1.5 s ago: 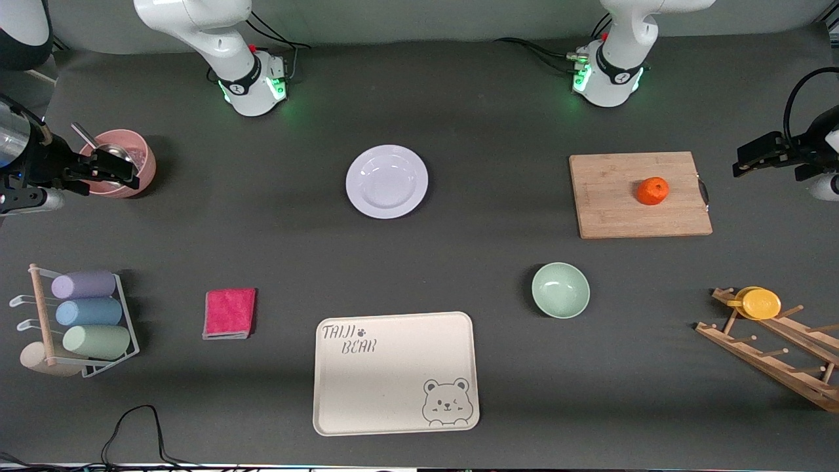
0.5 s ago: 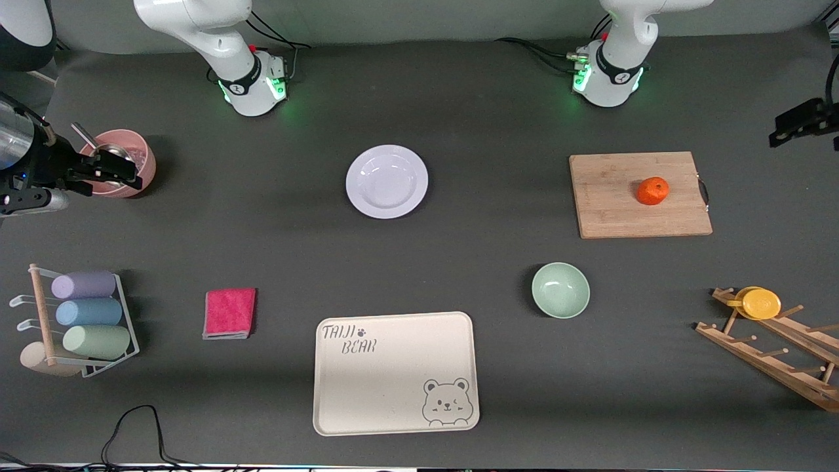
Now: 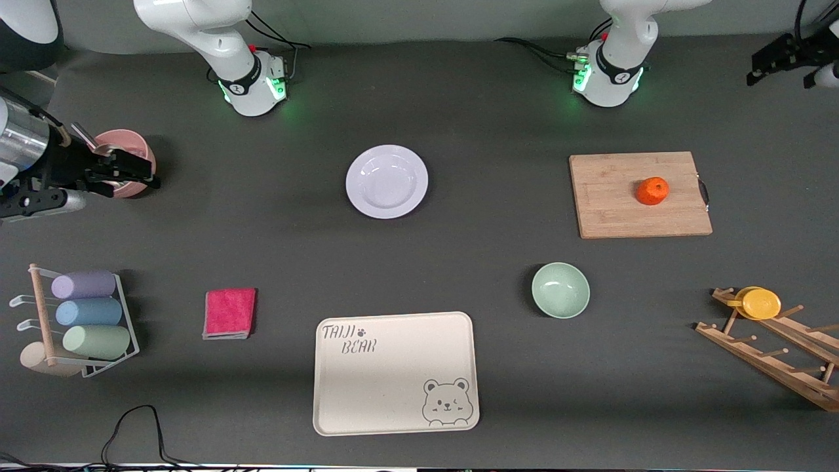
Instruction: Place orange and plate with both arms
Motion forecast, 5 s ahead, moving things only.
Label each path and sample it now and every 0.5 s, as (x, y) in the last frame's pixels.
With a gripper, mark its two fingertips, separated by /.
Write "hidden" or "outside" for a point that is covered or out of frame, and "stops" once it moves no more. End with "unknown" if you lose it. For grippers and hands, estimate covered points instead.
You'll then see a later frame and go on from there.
orange: (653, 190) (653, 190) (653, 190) (653, 190) (653, 190) (653, 190) (653, 190) (655, 191) (687, 181) (634, 174) (569, 166)
robot's left gripper: (750, 80)/(804, 82) (725, 76)/(774, 79) (696, 118)/(739, 120) (679, 146)/(718, 148) (664, 170)/(701, 170) (648, 187)/(683, 188) (639, 189)/(673, 190) (642, 192)/(667, 192) (670, 179)/(699, 180) (660, 163)/(695, 162) (546, 167)/(579, 162)
robot's right gripper: (116, 192)/(158, 185) (181, 203)/(210, 196) (223, 212)/(243, 209) (241, 220)/(254, 223) (261, 229)/(261, 233) (274, 224)/(267, 222) stops

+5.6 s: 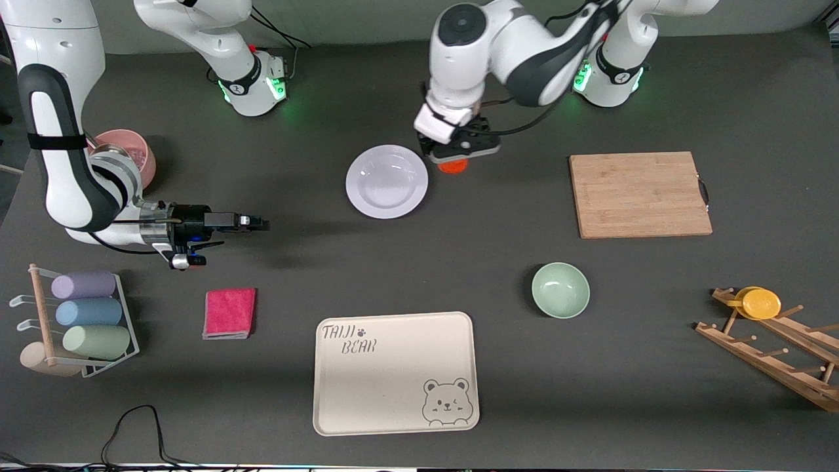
orange: (452, 159) (407, 164) (393, 167) (387, 176) (387, 186) stops
robot's left gripper: (437, 159)/(465, 154) (392, 166)/(417, 159) (376, 171)/(399, 166) (375, 182)/(397, 176) (367, 188)/(398, 179) (368, 171)/(403, 160) (466, 191)/(510, 177) (622, 203)/(673, 191) (718, 192)/(772, 186) (745, 188)/(801, 184) (742, 185)/(800, 183)
robot's right gripper: (270, 225)/(264, 221) (269, 225)/(262, 221) (272, 225)/(266, 220) (277, 222)/(272, 215) (284, 223)/(279, 213) (302, 213)/(298, 203) (324, 199)/(322, 186) (340, 195)/(341, 181) (352, 194)/(355, 181) (356, 191)/(357, 191) (357, 191)/(357, 190)

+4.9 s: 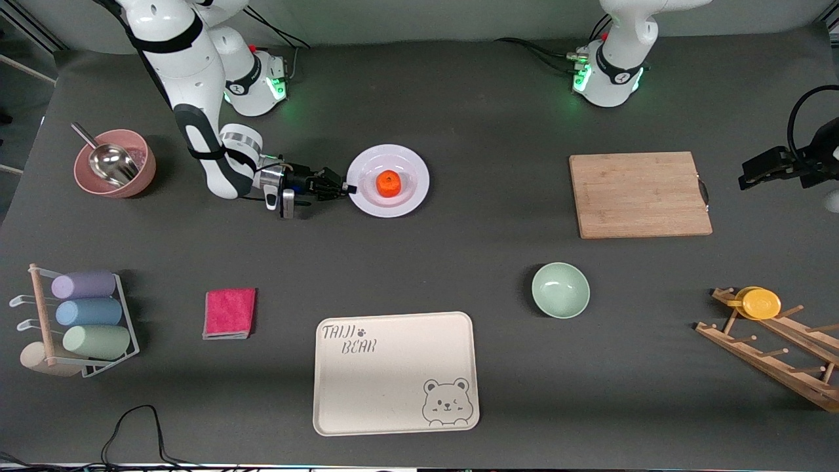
orange: (388, 184) (392, 189) (385, 219) (388, 271) (393, 324) (396, 364) (395, 369) stops
pale lavender plate: (388, 181) (392, 185) (385, 215) (389, 265) (394, 317) (397, 356) (395, 361) stops
robot's left gripper: (744, 184)/(802, 182) (731, 188)/(789, 188) (724, 191)/(782, 192) stops
robot's right gripper: (356, 191)/(357, 190) (360, 194)/(360, 194) (350, 224)/(349, 224) (334, 283)/(334, 283) (347, 336)/(347, 336) (358, 367)/(358, 367) (356, 372)/(356, 371) (348, 376)/(348, 375) (329, 370)/(329, 371) (315, 309)/(314, 310) (293, 242)/(299, 237)

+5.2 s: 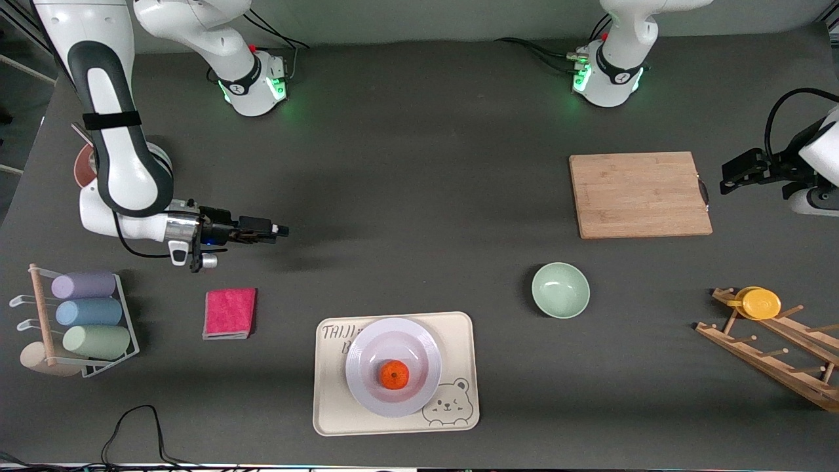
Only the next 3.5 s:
robot's right gripper: (276, 238)/(288, 232) (217, 233)/(246, 227) (177, 232)/(213, 226) (154, 230)/(195, 223) (126, 226)/(170, 220) (110, 202)/(157, 197) (118, 200)/(165, 197) unknown

